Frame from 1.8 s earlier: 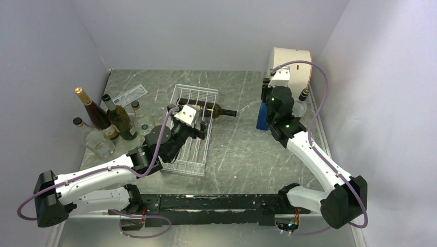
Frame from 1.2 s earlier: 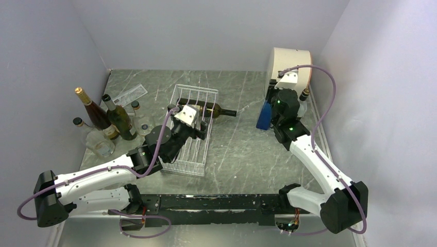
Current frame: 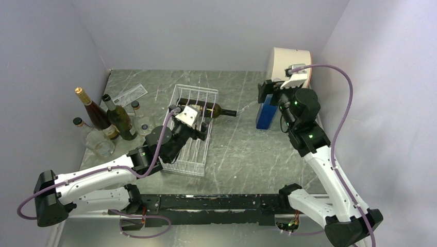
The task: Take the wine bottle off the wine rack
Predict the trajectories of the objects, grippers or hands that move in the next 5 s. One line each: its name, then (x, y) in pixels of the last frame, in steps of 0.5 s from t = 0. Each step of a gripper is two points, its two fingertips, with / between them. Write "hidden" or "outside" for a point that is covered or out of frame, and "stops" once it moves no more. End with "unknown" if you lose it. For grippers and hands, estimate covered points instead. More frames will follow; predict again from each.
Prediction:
dark green wine bottle: (204, 108) (204, 108) (204, 108) (204, 108) (204, 108) (204, 108) (205, 110) (211, 113) (220, 120) (228, 125) (231, 128)
robot's left gripper: (192, 106)/(211, 117) (187, 104)/(208, 115) (187, 104)/(207, 115) (187, 105)/(207, 115) (188, 105)/(208, 116) (191, 106)/(210, 117) (191, 106)/(210, 117) (192, 107)/(211, 118) (193, 108)/(212, 119) (195, 109)/(214, 122) (199, 112)/(217, 125)
robot's right gripper: (259, 84)/(281, 81) (220, 107)/(238, 100) (221, 123)/(235, 109) (224, 121)/(234, 106) (225, 119)/(231, 105) (220, 119)/(224, 107) (222, 117)/(224, 112) (228, 123)/(230, 117) (233, 133)/(236, 128) (244, 139)/(248, 135) (246, 143)/(251, 140)

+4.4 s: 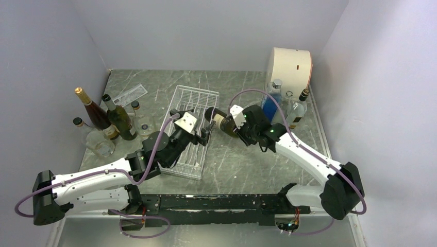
dark green wine bottle: (227, 125) (231, 127) (234, 130) (237, 133) (238, 137) (237, 139) (234, 140) (233, 141) (235, 135) (236, 129) (245, 117)
robot's left gripper: (195, 109)/(213, 122) (198, 111)/(216, 124) (217, 123)/(230, 142) (234, 131)/(238, 152) (245, 130)/(246, 145) (240, 130)/(244, 148) (233, 129)/(241, 146) (233, 136)/(241, 151) (231, 138)/(240, 152) (228, 121)/(241, 139) (217, 112)/(233, 128)
robot's right gripper: (242, 138)/(246, 133) (245, 142)/(251, 138) (247, 142)/(253, 140) (247, 150)/(253, 148) (251, 154)/(256, 152) (243, 140)/(260, 136) (239, 122)/(256, 118) (233, 124)/(243, 120) (233, 126)/(238, 125) (238, 113)/(243, 112) (242, 97)/(248, 95)

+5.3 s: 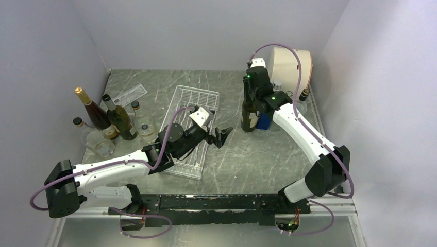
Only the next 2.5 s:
robot's left gripper: (216, 112)/(233, 128) (216, 112)/(233, 128) (215, 111)/(232, 127) (209, 106)/(227, 122) (184, 85)/(205, 96) (113, 56)/(142, 59)
robot's right gripper: (248, 93)/(254, 92) (251, 88)/(257, 88) (249, 88)/(258, 87) (242, 79)/(260, 77) (255, 71)/(279, 68) (291, 96)/(318, 95)

